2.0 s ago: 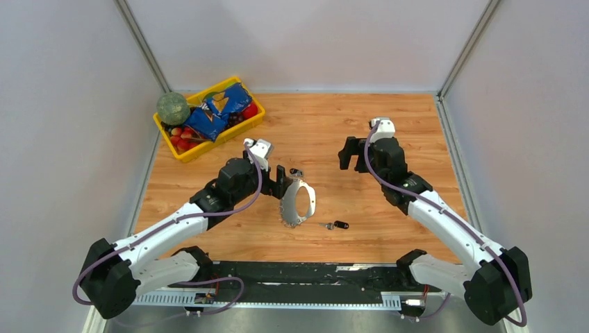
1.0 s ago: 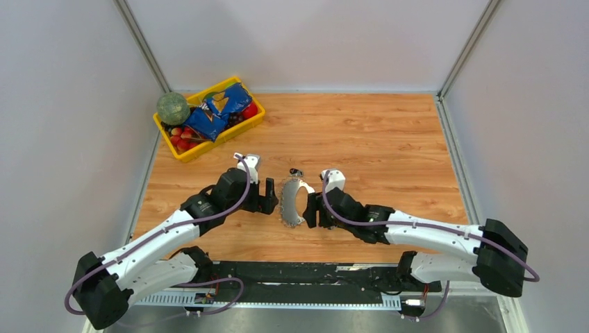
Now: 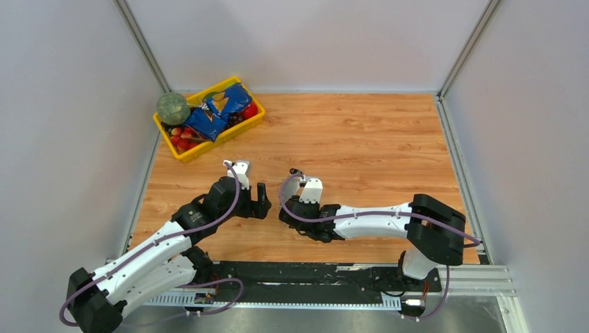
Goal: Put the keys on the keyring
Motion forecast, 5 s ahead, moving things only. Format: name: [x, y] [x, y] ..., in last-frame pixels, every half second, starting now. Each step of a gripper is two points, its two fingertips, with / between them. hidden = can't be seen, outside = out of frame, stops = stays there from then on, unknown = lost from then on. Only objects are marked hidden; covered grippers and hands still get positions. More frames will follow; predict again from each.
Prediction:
large metal keyring plate with small rings: [297, 201] [297, 201] [297, 201] [297, 201] [297, 201] [298, 206] [306, 224] [302, 230] [291, 229] [289, 213] [289, 215]
robot's left gripper: [246, 199]/[269, 203] [249, 201]/[272, 206] [250, 202]/[273, 206] [251, 202]/[273, 207] [251, 202]/[273, 207] [256, 201]/[276, 207] [261, 190]/[280, 199] [272, 191]/[283, 206] [275, 192]/[280, 212] [276, 193]/[280, 213] [277, 195]/[279, 208]
robot's right gripper: [293, 217]/[302, 217] [296, 217]/[302, 218] [297, 218]/[302, 219] [298, 219]/[301, 219] [301, 220]/[301, 220] [305, 215]/[305, 215] [305, 210]/[305, 210] [299, 210]/[299, 210] [291, 206]/[291, 206] [285, 198]/[285, 198] [283, 199]/[283, 199]

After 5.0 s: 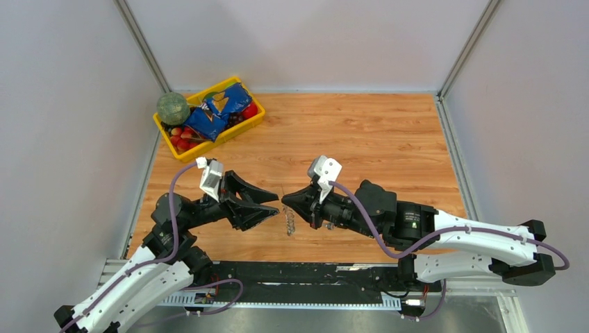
large metal keyring plate with small rings: [289, 215] [284, 213] [281, 212] [275, 216] [272, 220] stops
robot's left gripper: [277, 195]/[279, 208] [275, 196]/[276, 208] [272, 195]/[272, 207] [271, 194]/[270, 207] [268, 194]/[268, 206] [268, 194]/[267, 205] [267, 198]/[267, 200] [267, 200]/[267, 200] [267, 199]/[267, 199] [270, 200]/[270, 200] [265, 202]/[265, 202]
robot's right gripper: [283, 199]/[283, 199] [279, 196]/[279, 196] [275, 193]/[275, 193] [270, 195]/[270, 195] [268, 197]/[268, 197] [268, 199]/[268, 199] [268, 199]/[268, 199] [267, 198]/[267, 198] [267, 200]/[267, 200] [272, 208]/[278, 192] [286, 212]/[295, 191]

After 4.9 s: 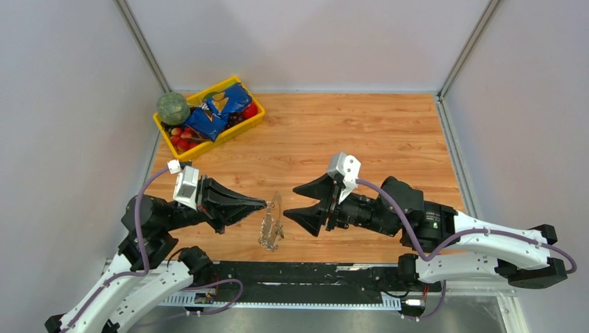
large metal keyring plate with small rings: [271, 224] [271, 224] [271, 229] [273, 235] [273, 239] [271, 239] [271, 238] [274, 235] [279, 230] [306, 229] [332, 223]
robot's left gripper: [265, 202]/[265, 202] [267, 202]/[267, 202] [268, 212]/[268, 212] [268, 220]/[268, 220] [266, 224]/[266, 224] [265, 224]/[265, 224] [264, 222]/[264, 225] [256, 207]/[257, 232] [261, 198]/[262, 222] [269, 193]/[272, 214] [287, 198]/[296, 209]
robot's right gripper: [284, 211]/[293, 190] [283, 223]/[287, 205] [286, 218]/[287, 204] [278, 228]/[278, 216] [272, 228]/[271, 218] [269, 226]/[268, 221] [266, 223]/[266, 223] [277, 216]/[277, 216] [280, 215]/[280, 215] [310, 216]/[310, 216] [332, 206]/[332, 206]

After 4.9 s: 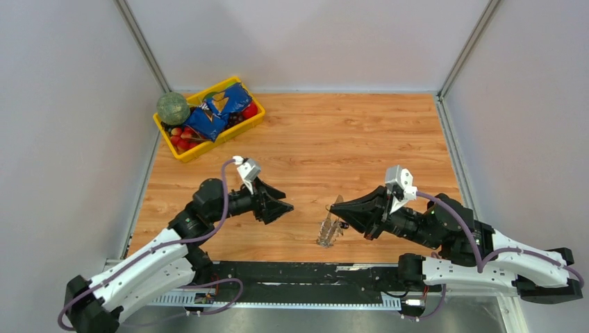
large metal keyring plate with small rings: [330, 225] [343, 206] [357, 190] [377, 187] [378, 190] [373, 190] [374, 190] [375, 192] [377, 200] [360, 212] [342, 228]
small key with black head: [337, 224] [337, 224] [337, 224] hidden hidden hidden hidden hidden hidden [317, 209] [306, 211]
robot's left gripper: [285, 194]/[293, 206] [298, 211]/[310, 223] [320, 212]/[333, 226] [329, 212]/[341, 225] [331, 215]/[340, 225] [331, 218]/[338, 226] [332, 220]/[335, 223] [333, 221]/[333, 221] [329, 214]/[329, 214] [316, 205]/[316, 205] [303, 203]/[303, 203]
robot's right gripper: [330, 208]/[330, 208] [359, 180]/[359, 180] [374, 167]/[374, 167] [386, 167]/[386, 167] [387, 169]/[387, 169] [387, 170]/[387, 170] [386, 170]/[386, 170] [386, 171]/[386, 171] [382, 175]/[382, 175] [368, 193]/[368, 193] [345, 214]/[345, 214]

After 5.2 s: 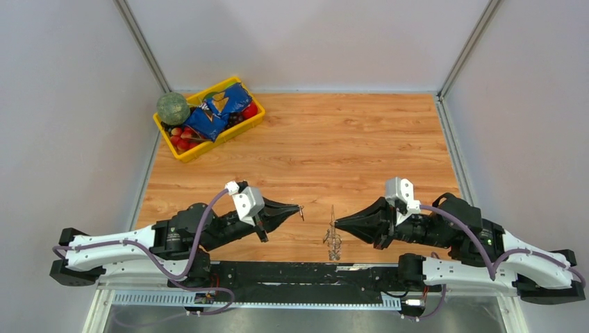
large metal keyring plate with small rings: [333, 236] [319, 235] [311, 234] [304, 232] [301, 229] [303, 231] [301, 229] [301, 226] [305, 225] [303, 224] [302, 219]
robot's right gripper: [334, 224]/[334, 224] [321, 224]/[321, 224] [309, 221]/[309, 221] [306, 213]/[306, 213] [304, 212]/[304, 212] [303, 216]/[303, 216] [304, 211]/[304, 211] [303, 208]/[303, 208] [304, 204]/[304, 204] [304, 204]/[304, 204] [302, 200]/[302, 200]

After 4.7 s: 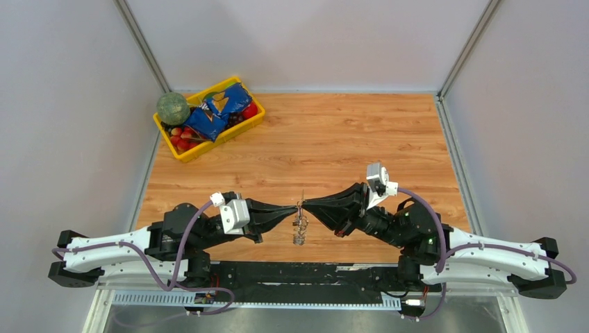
large metal keyring plate with small rings: [300, 223] [303, 218] [306, 223] [307, 229] [313, 230] [316, 232] [319, 235] stops
small key with black head: [298, 211] [299, 205] [302, 210] [305, 216] [312, 217] [315, 220] stops
robot's left gripper: [298, 209]/[298, 209] [295, 201]/[300, 216] [284, 193]/[291, 214] [291, 202]/[294, 221] [290, 206]/[291, 219] [294, 198]/[295, 211] [311, 210]/[312, 223] [318, 216]/[318, 227] [319, 218]/[319, 226] [318, 220]/[318, 224] [318, 220]/[318, 220]
robot's right gripper: [303, 202]/[303, 202] [301, 198]/[301, 198] [307, 203]/[307, 203] [308, 212]/[308, 212] [313, 215]/[313, 215] [323, 215]/[323, 215] [324, 220]/[324, 220] stops

